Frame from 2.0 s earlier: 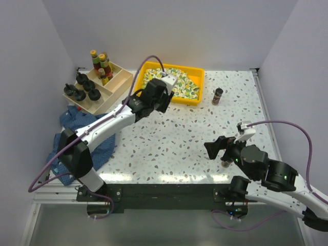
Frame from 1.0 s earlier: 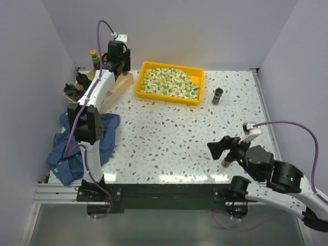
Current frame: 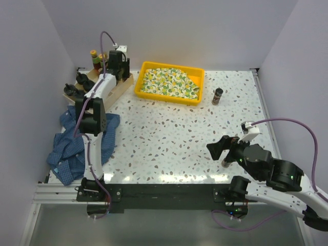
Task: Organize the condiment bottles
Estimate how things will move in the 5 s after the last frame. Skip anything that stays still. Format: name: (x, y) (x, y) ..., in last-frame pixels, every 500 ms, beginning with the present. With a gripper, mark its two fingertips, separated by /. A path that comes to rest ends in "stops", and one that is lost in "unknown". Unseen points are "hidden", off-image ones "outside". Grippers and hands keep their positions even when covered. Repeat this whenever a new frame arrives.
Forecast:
black-capped spice jar: (227, 160) (227, 160) (227, 160) hidden (227, 160) (227, 160) (227, 160) (217, 150) (193, 144) (162, 139) (162, 139)
robot's left gripper: (121, 72)/(127, 73) (118, 71)/(131, 71) (126, 58)/(141, 60) (161, 97)/(174, 105) (157, 109)/(169, 120) (155, 107)/(168, 117) (153, 106)/(166, 116) (145, 106)/(161, 114) (126, 99)/(145, 103) (116, 97)/(136, 99) (118, 98)/(138, 100)
robot's right gripper: (207, 144)/(225, 143) (207, 144)/(225, 142) (211, 142)/(229, 144) (213, 141)/(233, 147) (220, 136)/(236, 147) (228, 149)/(240, 158) (228, 154)/(239, 163) (224, 152)/(232, 156) (187, 133)/(195, 133) (159, 137)/(168, 132) (157, 132)/(169, 127)

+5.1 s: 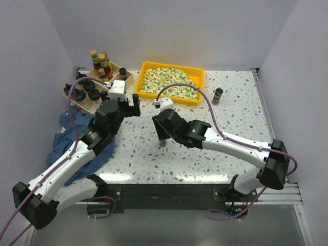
black-capped spice jar: (162, 139) (162, 139) (162, 139) (162, 139) (158, 131) (135, 90) (119, 77) stops
robot's left gripper: (119, 98)/(139, 100) (146, 112)/(161, 119) (162, 127)/(175, 136) (162, 134)/(171, 139) (159, 131)/(166, 135) (127, 81)/(135, 82) (113, 71)/(120, 71) (112, 70)/(120, 70) (115, 75)/(122, 75) (113, 76)/(124, 76) (112, 73)/(125, 73)
robot's right gripper: (159, 129)/(167, 126) (171, 138)/(187, 132) (188, 139)/(206, 133) (193, 139)/(212, 134) (194, 138)/(212, 134) (194, 138)/(213, 134) (197, 140)/(216, 136) (200, 140)/(218, 136) stops

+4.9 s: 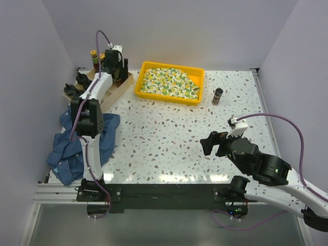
black-capped spice jar: (217, 96) (217, 96) (217, 96) hidden (217, 96) (217, 96) (218, 100) (195, 121) (173, 133) hidden (169, 135)
robot's left gripper: (112, 74)/(125, 74) (120, 55)/(137, 57) (145, 94)/(160, 102) (134, 94)/(151, 101) (136, 94)/(153, 101) (136, 94)/(153, 101) (135, 94)/(152, 101) (127, 92)/(146, 98) (124, 93)/(143, 97) (127, 93)/(146, 98) (159, 113)/(170, 120)
robot's right gripper: (201, 140)/(219, 137) (196, 140)/(216, 138) (198, 127)/(218, 128) (208, 102)/(225, 105) (213, 91)/(227, 94) (215, 91)/(225, 92) (217, 96)/(225, 96) (193, 117)/(201, 116) (166, 133)/(173, 129) (163, 134)/(180, 126) (189, 131)/(208, 125)

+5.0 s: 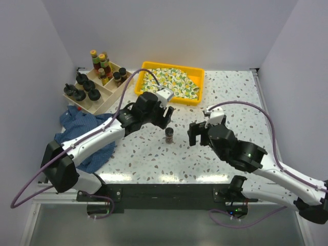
black-capped spice jar: (169, 135) (169, 135) (169, 135) (161, 125) (137, 93) (117, 82) (112, 81) (113, 82) (114, 83) (114, 83) hidden
robot's left gripper: (158, 113)/(170, 120) (165, 128)/(174, 135) (165, 129)/(172, 135) (163, 127)/(170, 131) (133, 90)/(140, 91) (105, 74)/(113, 74) (107, 74)/(115, 74) (108, 78)/(116, 78) (108, 80)/(117, 80) (106, 75)/(121, 75) (147, 83)/(161, 91)
robot's right gripper: (189, 131)/(208, 125) (202, 132)/(222, 128) (203, 132)/(223, 128) (204, 132)/(224, 128) (206, 134)/(225, 130) (205, 136)/(224, 132) (205, 136)/(225, 132) (205, 136)/(225, 132) (206, 136)/(225, 132) (206, 137)/(226, 133) (186, 135)/(205, 129)

